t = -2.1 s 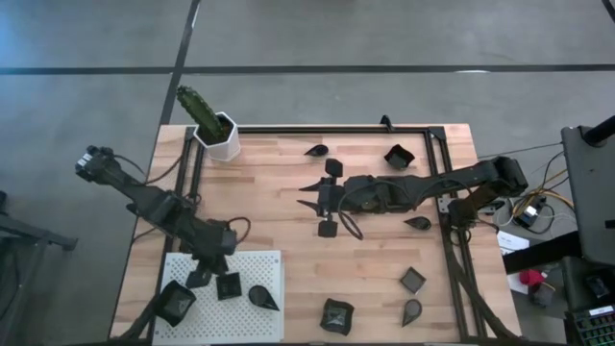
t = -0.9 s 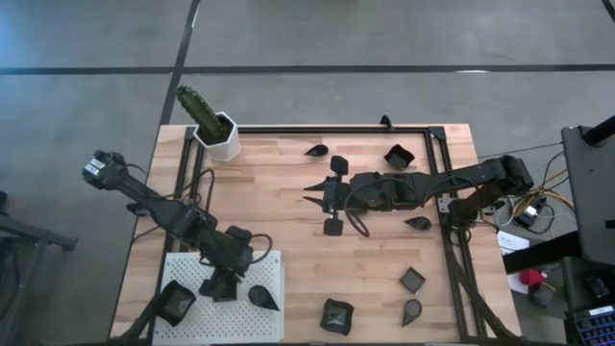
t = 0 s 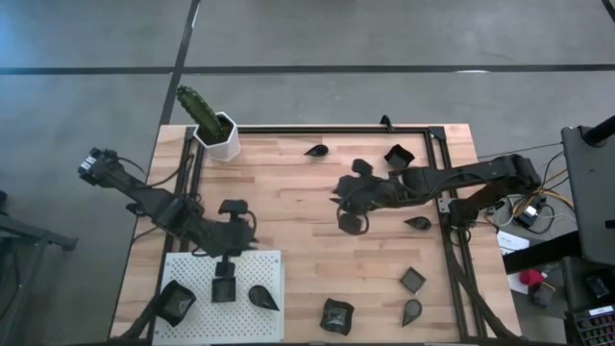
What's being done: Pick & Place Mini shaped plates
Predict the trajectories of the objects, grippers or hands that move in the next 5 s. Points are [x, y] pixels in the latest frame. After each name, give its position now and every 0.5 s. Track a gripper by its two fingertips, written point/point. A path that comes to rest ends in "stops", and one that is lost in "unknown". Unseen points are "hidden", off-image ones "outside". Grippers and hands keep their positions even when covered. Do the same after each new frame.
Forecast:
black teardrop plate: [419, 223] [419, 223] [419, 223] [419, 223] [419, 223] [419, 223] [419, 223] hidden [345, 201] [331, 207] [315, 218]
robot's left gripper: [257, 242]/[257, 247] [262, 229]/[262, 233] [262, 227]/[262, 232] [263, 226]/[263, 230] [264, 223]/[264, 228] [264, 223]/[264, 228] [265, 223]/[265, 228] [264, 223]/[265, 228] [264, 223]/[265, 228] [271, 222]/[270, 226] [283, 221]/[282, 226]
robot's right gripper: [332, 199]/[333, 194] [369, 203]/[372, 200] [395, 220]/[398, 218] [410, 227]/[413, 225] [410, 227]/[412, 225] [413, 228]/[415, 225] [409, 225]/[410, 224] [388, 216]/[388, 216] [357, 207]/[357, 207] [330, 209]/[330, 209] [320, 230]/[320, 230]

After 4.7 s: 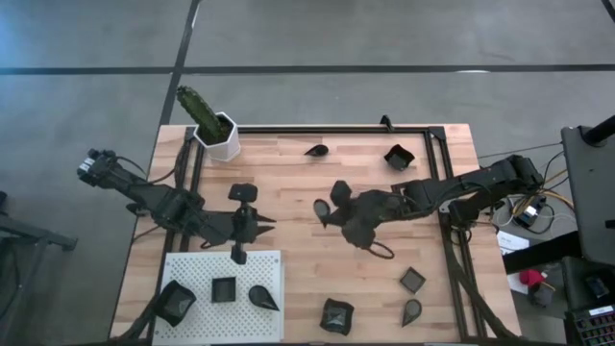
black teardrop plate: [322, 210] [314, 223] [317, 230] [320, 234] [322, 238] [325, 241] [324, 241] [323, 240] [323, 240] [322, 236] [312, 237]
robot's left gripper: [275, 220]/[274, 225] [290, 223]/[289, 228] [303, 230]/[301, 235] [313, 237]/[311, 242] [318, 241]/[316, 245] [319, 244]/[317, 248] [318, 245]/[318, 245] [317, 244]/[317, 244] [317, 244]/[317, 244] [317, 244]/[317, 244] [309, 243]/[309, 243]
robot's right gripper: [325, 221]/[325, 221] [319, 231]/[319, 231] [324, 239]/[324, 239] [327, 243]/[327, 243] [332, 247]/[332, 247] [333, 248]/[333, 248] [333, 248]/[333, 248] [332, 248]/[332, 247] stops

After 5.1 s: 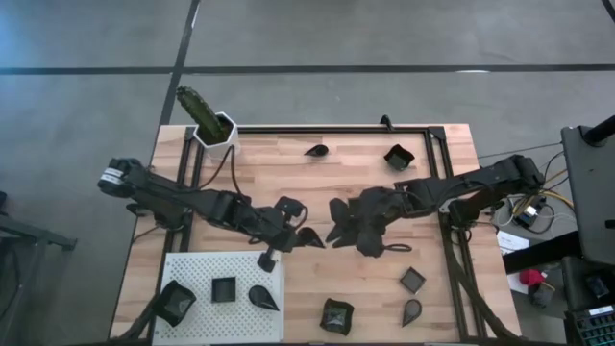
black teardrop plate: [309, 237] [282, 250] [267, 282] [268, 294] [264, 294] [264, 291] [263, 287] stops
robot's left gripper: [304, 244]/[304, 244] [275, 257]/[275, 257] [260, 290]/[260, 290] [261, 303]/[261, 303] [257, 302]/[257, 302] [257, 296]/[257, 296] [256, 293]/[256, 293] [258, 291]/[257, 293] [258, 287]/[255, 295] [260, 252]/[259, 261] [262, 212]/[264, 220]
robot's right gripper: [332, 246]/[327, 241] [325, 233]/[321, 227] [324, 230]/[321, 225] [324, 230]/[321, 225] [323, 230]/[321, 226] [324, 230]/[321, 225] [323, 230]/[321, 226] [323, 230]/[321, 226] [323, 230]/[321, 226] [334, 216]/[333, 213] [358, 178]/[358, 178]

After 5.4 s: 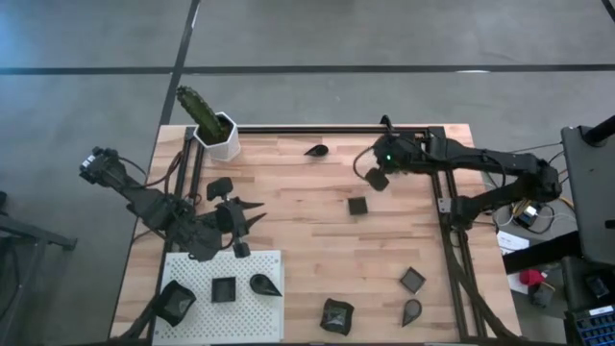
black wavy square bowl: hidden [399, 158] [399, 158] [399, 158] [397, 158] [377, 162] [333, 190] [318, 205] [311, 212] stops
robot's right gripper: [377, 158]/[377, 158] [384, 147]/[384, 147] [382, 153]/[387, 150] [382, 165]/[388, 162] [384, 165]/[385, 164] [362, 166]/[362, 166] [325, 195]/[325, 195] [314, 224]/[314, 224] [314, 225]/[314, 225] [314, 227]/[311, 223] [320, 218]/[318, 213]

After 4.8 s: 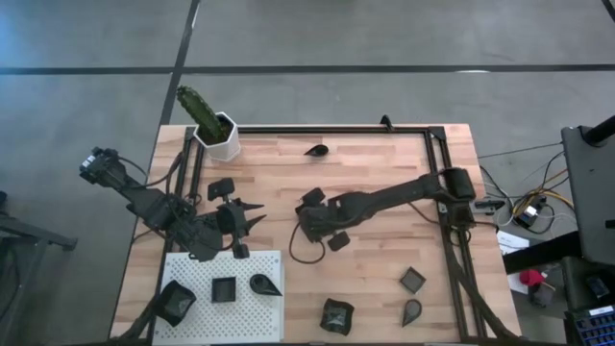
black wavy square bowl: [310, 212] [310, 212] [311, 212] [312, 212] [312, 212] [311, 212] [306, 209] [290, 206] [248, 214] [200, 240] [173, 258]
robot's left gripper: [264, 205]/[266, 213] [272, 192]/[275, 199] [296, 201]/[298, 207] [302, 200]/[304, 205] [303, 198]/[305, 203] [302, 200]/[304, 205] [302, 202]/[302, 202] [288, 190]/[288, 190] [247, 200]/[247, 200] [204, 226]/[204, 226] [183, 246]/[183, 246]
robot's right gripper: [316, 223]/[314, 218] [328, 214]/[327, 210] [341, 210]/[340, 205] [343, 209]/[341, 203] [343, 208]/[341, 203] [342, 208]/[341, 204] [343, 208]/[341, 203] [343, 208]/[341, 203] [342, 207]/[341, 204] [339, 206]/[338, 203] [328, 204]/[328, 200]

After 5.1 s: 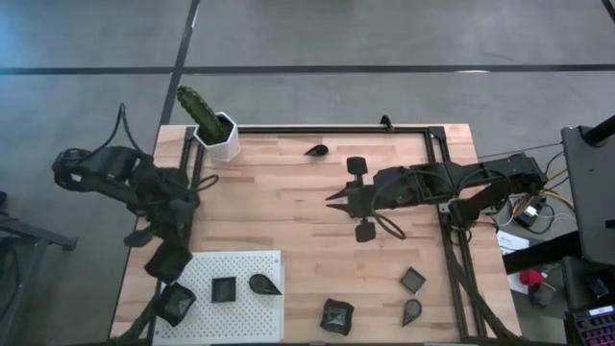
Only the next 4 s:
black wavy square bowl: [168, 261] [171, 278] [171, 294] [168, 302] [170, 305] stops
robot's left gripper: [180, 248]/[180, 248] [183, 265]/[183, 265] [182, 280]/[182, 280] [183, 291]/[183, 291] [182, 291]/[182, 291] [181, 290]/[181, 290] [180, 288]/[176, 292] [180, 284]/[176, 288] [219, 250]/[216, 256]

